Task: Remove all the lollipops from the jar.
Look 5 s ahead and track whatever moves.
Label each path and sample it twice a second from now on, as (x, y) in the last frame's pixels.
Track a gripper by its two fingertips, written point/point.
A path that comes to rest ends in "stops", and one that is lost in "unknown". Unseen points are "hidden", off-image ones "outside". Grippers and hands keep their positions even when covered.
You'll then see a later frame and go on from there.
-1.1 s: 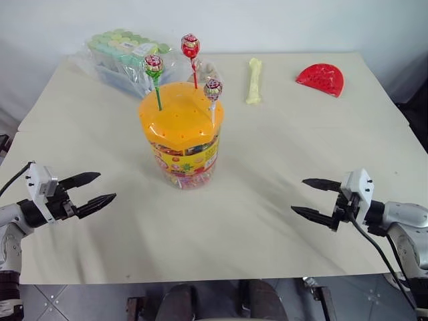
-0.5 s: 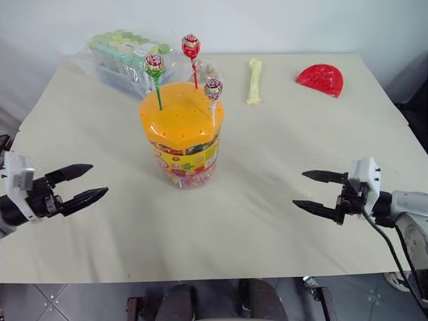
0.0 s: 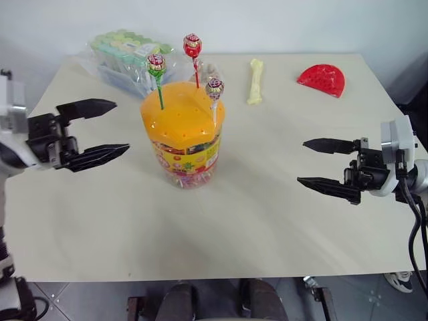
green lollipop: (158, 76) (161, 74) (158, 57) (131, 43) (62, 136) (50, 199) (46, 202) (42, 206) (40, 207) stops
purple lollipop with white stick: (215, 98) (218, 96) (214, 95) (202, 96) (200, 95) (200, 95) (194, 95) (189, 94) (188, 94) (185, 94) (215, 12)
red lollipop: (194, 56) (199, 53) (200, 53) (196, 53) (192, 51) (193, 51) (186, 50) (180, 50) stops
left gripper: (117, 104)/(130, 145) (157, 83)/(164, 113) (176, 65)/(179, 81) (151, 59)/(153, 63) (71, 147)/(73, 149) (58, 192)/(60, 197) (75, 141)/(83, 158) (92, 90)/(106, 120) (92, 110)/(97, 148) (87, 114)/(92, 157) (83, 102)/(88, 146)
right gripper: (302, 144)/(297, 179) (303, 127)/(293, 163) (306, 115)/(294, 151) (308, 112)/(296, 149) (300, 119)/(293, 155) (289, 117)/(283, 155) (273, 109)/(266, 149) (257, 100)/(249, 142) (202, 95)/(189, 132) (177, 100)/(175, 108) (202, 10)/(200, 16)

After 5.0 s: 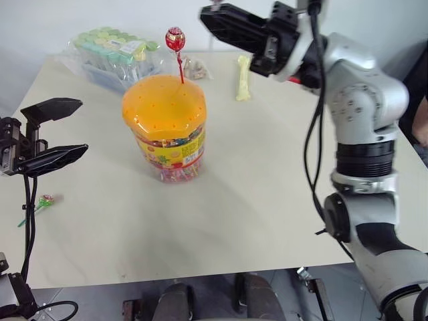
green lollipop: (38, 207) (37, 209) (39, 208) (38, 209) (36, 211) (33, 212) (31, 214) (31, 214) (30, 216) (34, 213) (37, 211)
purple lollipop with white stick: (215, 12) (308, 121) (324, 163) (326, 167) hidden hidden hidden hidden (321, 166) (323, 166) (326, 165)
red lollipop: (177, 50) (174, 51) (177, 51) (175, 51) (171, 51) (170, 51) (165, 45) (183, 28) (273, 45) (306, 159) (304, 166)
left gripper: (83, 102)/(88, 146) (84, 110)/(88, 150) (83, 114)/(88, 155) (78, 118)/(84, 158) (65, 114)/(76, 150) (46, 106)/(66, 137) (47, 105)/(68, 137) (50, 106)/(70, 137) (59, 113)/(76, 144) (56, 124)/(78, 145) (55, 135)/(78, 156)
right gripper: (202, 10)/(200, 16) (302, 127)/(300, 129) (313, 166)/(311, 168) (317, 144)/(304, 158) (273, 98)/(257, 121) (195, 51)/(184, 78) (166, 41)/(157, 57) (173, 35)/(171, 39) (264, 50)/(262, 53) (303, 160)/(297, 163) (302, 160)/(284, 173)

